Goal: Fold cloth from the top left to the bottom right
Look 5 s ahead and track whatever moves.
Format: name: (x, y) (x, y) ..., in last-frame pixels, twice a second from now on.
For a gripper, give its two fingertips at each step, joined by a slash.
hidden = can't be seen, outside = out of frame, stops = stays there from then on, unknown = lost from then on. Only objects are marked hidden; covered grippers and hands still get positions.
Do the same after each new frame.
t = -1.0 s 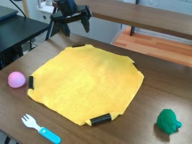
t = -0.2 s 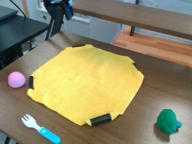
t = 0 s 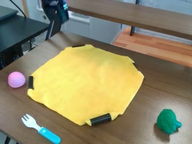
yellow cloth with black taped corners: (85, 83) (85, 83) (85, 83) (85, 83) (85, 83) (85, 83) (85, 83) (86, 82) (86, 82) (87, 87) (88, 93)
black robot gripper: (59, 26)/(64, 23) (59, 35)/(64, 38) (60, 33)/(64, 35) (62, 35)/(66, 38) (62, 41)/(66, 45) (70, 44)/(74, 49) (73, 46)/(78, 52) (74, 47)/(78, 51) (76, 48)/(78, 50) (82, 71)/(84, 73) (89, 94)/(91, 96)

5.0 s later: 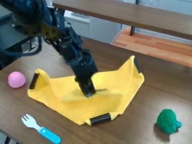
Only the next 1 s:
yellow cloth with black taped corners: (88, 93) (90, 98) (92, 104)
black robot gripper: (89, 94)/(91, 96) (95, 116)/(96, 119) (92, 98)/(96, 103)

